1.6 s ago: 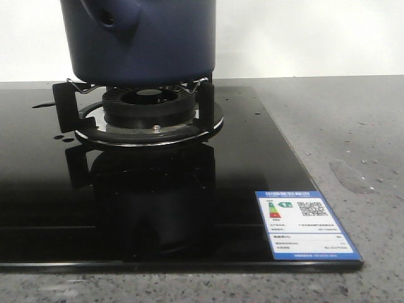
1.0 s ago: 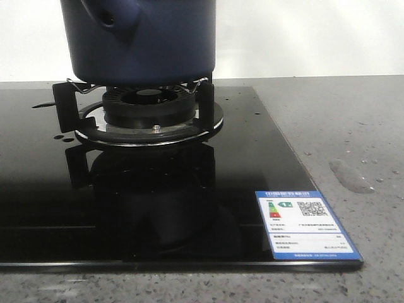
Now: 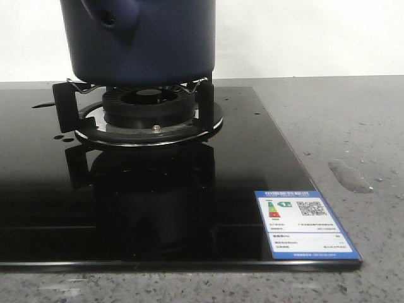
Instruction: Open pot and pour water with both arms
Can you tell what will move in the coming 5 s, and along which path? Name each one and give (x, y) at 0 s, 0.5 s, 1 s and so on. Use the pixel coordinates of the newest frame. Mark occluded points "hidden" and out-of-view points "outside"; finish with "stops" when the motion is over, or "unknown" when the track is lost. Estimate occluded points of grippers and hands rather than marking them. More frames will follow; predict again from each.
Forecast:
light blue bowl: hidden hidden hidden hidden hidden (377, 17) (385, 87) (383, 95) (384, 103) (385, 110) (385, 114)

